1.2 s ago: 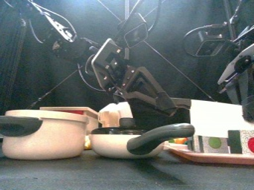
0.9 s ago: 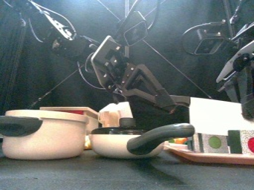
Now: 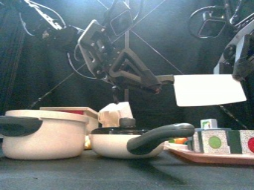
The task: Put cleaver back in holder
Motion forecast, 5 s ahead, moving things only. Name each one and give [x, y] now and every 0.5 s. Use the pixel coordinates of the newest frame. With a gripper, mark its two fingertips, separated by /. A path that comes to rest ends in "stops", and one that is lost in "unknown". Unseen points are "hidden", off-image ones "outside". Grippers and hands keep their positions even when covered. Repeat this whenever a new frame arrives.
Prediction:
white cleaver with dark handle: [204, 89] [179, 85] [155, 80] [128, 72] [107, 72] [93, 76] [87, 80] [89, 87] [90, 88] [92, 88] [93, 91]
left gripper: [160, 90]/[157, 87] [139, 83]/[138, 81] [119, 77]/[119, 74] [98, 65]/[100, 63] [83, 62]/[86, 60] [73, 63]/[77, 62] [70, 65]/[74, 64] [75, 70]/[79, 69] [77, 70]/[81, 69] [78, 71]/[82, 70] [80, 75]/[84, 73]
right gripper: [237, 79]/[221, 92] [235, 85]/[219, 97] [233, 90]/[218, 102] [232, 95]/[217, 105] [231, 100]/[217, 109] [225, 103]/[214, 112] [220, 107]/[210, 114] [219, 110]/[210, 116] [219, 113]/[211, 119] stops

